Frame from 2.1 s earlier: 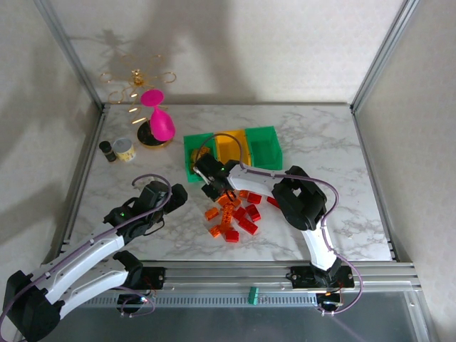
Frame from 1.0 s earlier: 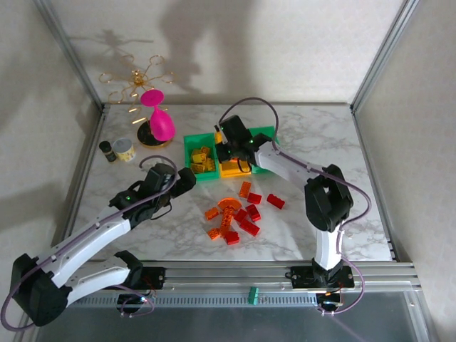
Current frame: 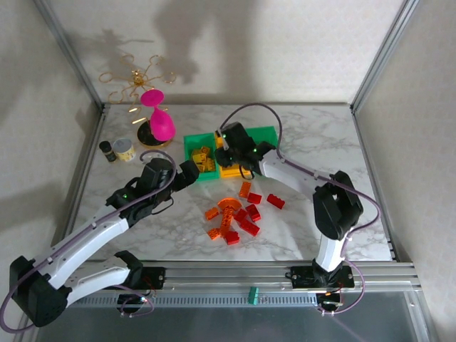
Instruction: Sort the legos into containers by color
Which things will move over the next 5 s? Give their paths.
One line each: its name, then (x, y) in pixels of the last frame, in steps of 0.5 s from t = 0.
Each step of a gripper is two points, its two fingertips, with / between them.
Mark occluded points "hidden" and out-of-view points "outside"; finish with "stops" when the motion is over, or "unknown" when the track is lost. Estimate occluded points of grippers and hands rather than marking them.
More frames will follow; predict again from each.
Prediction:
orange curved lego: (229, 203) (229, 203) (229, 203) (230, 200) (230, 193) (231, 161) (231, 153) stops
robot's left gripper: (171, 178)/(193, 167) (168, 197)/(190, 186) (168, 198)/(190, 186) (168, 198)/(190, 186) (169, 197)/(190, 185) (173, 185)/(195, 173) (179, 176)/(201, 166) (180, 171)/(203, 161) (172, 182)/(194, 172) (167, 197)/(189, 186) (166, 198)/(188, 187)
robot's right gripper: (219, 156)/(226, 153) (225, 197)/(233, 191) (226, 201)/(233, 195) (229, 196)/(232, 194) (232, 192)/(232, 192) (235, 161)/(235, 161) (236, 142)/(236, 142) (234, 142)/(239, 141) (227, 171)/(235, 168) (222, 205)/(234, 202) (222, 209)/(235, 207)

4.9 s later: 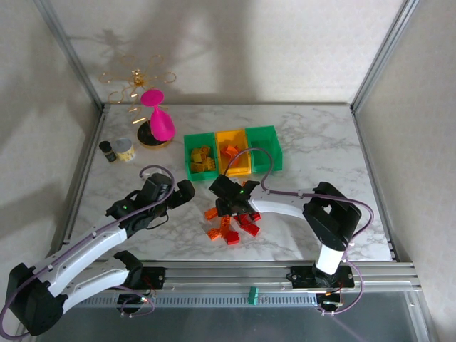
long orange lego: (226, 219) (224, 221) (223, 223) (225, 208) (230, 172) (232, 152) stops
orange rectangular lego: (212, 213) (207, 213) (202, 214) stops
robot's left gripper: (167, 198)/(189, 187) (165, 198)/(187, 187) (165, 199)/(187, 188) (166, 196)/(188, 185) (173, 187)/(195, 176) (180, 178)/(201, 167) (179, 175)/(201, 164) (184, 183)/(207, 175) (182, 189)/(205, 180) stops
robot's right gripper: (223, 209)/(236, 207) (219, 211)/(231, 208) (216, 211)/(224, 209) (217, 200)/(224, 199) (227, 147)/(233, 146) (231, 132)/(237, 131) (230, 132)/(240, 131) (240, 170)/(254, 170) (239, 187)/(254, 186) (239, 186)/(249, 185) (236, 186)/(242, 185)

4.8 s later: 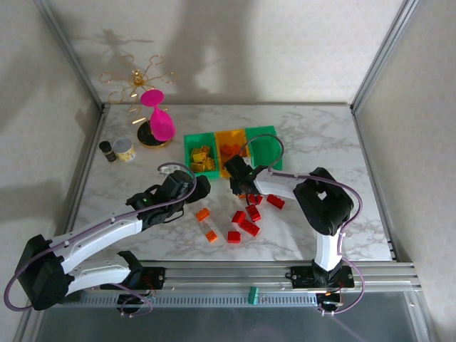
orange rectangular lego: (243, 191) (233, 175) (232, 157) (233, 157) stops
orange rectangular lego: (202, 214) (202, 214) (202, 214) (202, 214) (202, 214) (202, 214) hidden hidden hidden (227, 156) (227, 156)
robot's left gripper: (180, 190)/(204, 181) (179, 185)/(202, 176) (177, 174)/(200, 164) (175, 174)/(198, 163) (164, 189)/(186, 178) (157, 203)/(178, 189) (155, 204)/(175, 190) (155, 203)/(176, 189) (166, 189)/(187, 177) (175, 180)/(197, 169) (169, 183)/(191, 172)
robot's right gripper: (238, 186)/(245, 186) (228, 167)/(235, 166) (229, 142)/(237, 141) (227, 139)/(238, 137) (211, 185)/(225, 179) (195, 218)/(213, 208) (196, 218)/(209, 209) (199, 209)/(210, 203) (223, 155)/(234, 154) (225, 143)/(239, 141) (214, 166)/(231, 160)

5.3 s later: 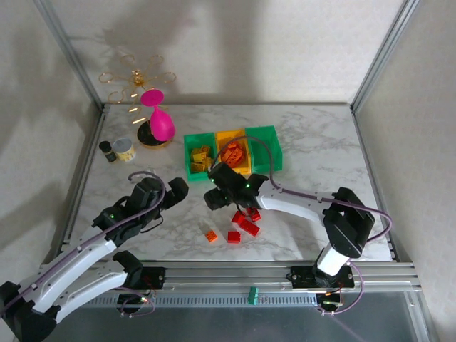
small orange square lego: (211, 236) hidden hidden hidden hidden hidden (224, 150) stops
robot's left gripper: (161, 196)/(182, 183) (154, 206)/(174, 191) (150, 208)/(171, 193) (150, 209)/(170, 194) (159, 202)/(181, 190) (173, 187)/(195, 176) (176, 185)/(197, 175) (192, 191)/(214, 184) (199, 193)/(222, 188) (200, 192)/(223, 187) (201, 186)/(225, 182)
robot's right gripper: (211, 198)/(228, 189) (203, 235)/(217, 224) (207, 241)/(218, 232) (209, 237)/(215, 233) (222, 186)/(228, 184) (229, 141)/(238, 140) (238, 148)/(252, 146) (265, 183)/(287, 186) (266, 192)/(289, 201) (268, 193)/(284, 201) (271, 183)/(285, 190)

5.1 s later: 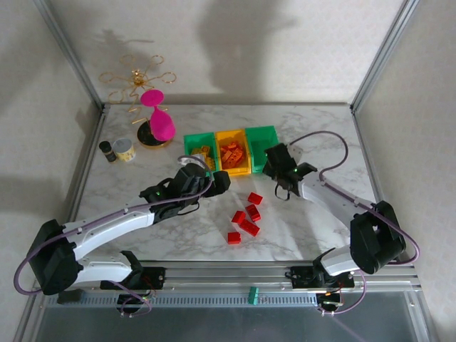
red square lego: (255, 198) (255, 198) (255, 198) (255, 198) hidden hidden hidden hidden (256, 145) hidden (256, 145)
robot's left gripper: (202, 181)/(225, 176) (202, 168)/(224, 162) (203, 166)/(225, 159) (196, 176)/(217, 168) (189, 190)/(210, 181) (188, 190)/(209, 181) (188, 189)/(210, 180) (197, 176)/(219, 168) (199, 172)/(222, 164) (191, 180)/(213, 172) (184, 193)/(205, 184)
robot's right gripper: (272, 167)/(286, 174) (265, 135)/(279, 140) (258, 132)/(277, 137) (250, 159)/(273, 162) (242, 197)/(264, 198) (246, 198)/(262, 199) (248, 192)/(260, 193) (259, 140)/(270, 143) (255, 133)/(272, 137) (250, 164)/(270, 166) (245, 201)/(265, 201)

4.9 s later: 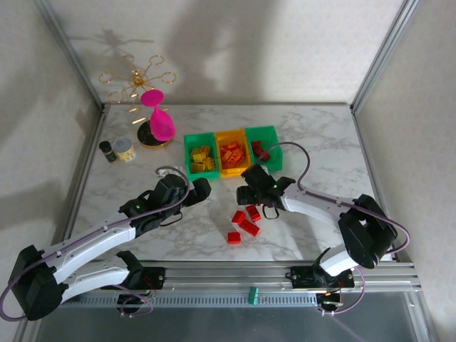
red lego block: (253, 212) (254, 215) (256, 219) (254, 212) (264, 158) (263, 145) hidden (264, 145) stops
robot's left gripper: (184, 192)/(206, 183) (184, 193)/(205, 184) (183, 194)/(204, 184) (184, 193)/(205, 183) (194, 178)/(216, 170) (199, 171)/(221, 163) (188, 179)/(210, 171) (176, 196)/(197, 186) (173, 199)/(194, 188) (174, 200)/(195, 190) (181, 188)/(203, 178)
robot's right gripper: (243, 196)/(263, 195) (248, 211)/(264, 211) (249, 212)/(260, 212) (251, 205)/(257, 205) (263, 149)/(269, 151) (258, 133)/(269, 134) (243, 169)/(261, 167) (228, 214)/(246, 205) (229, 226)/(245, 215) (233, 220)/(243, 214) (246, 163)/(258, 163)

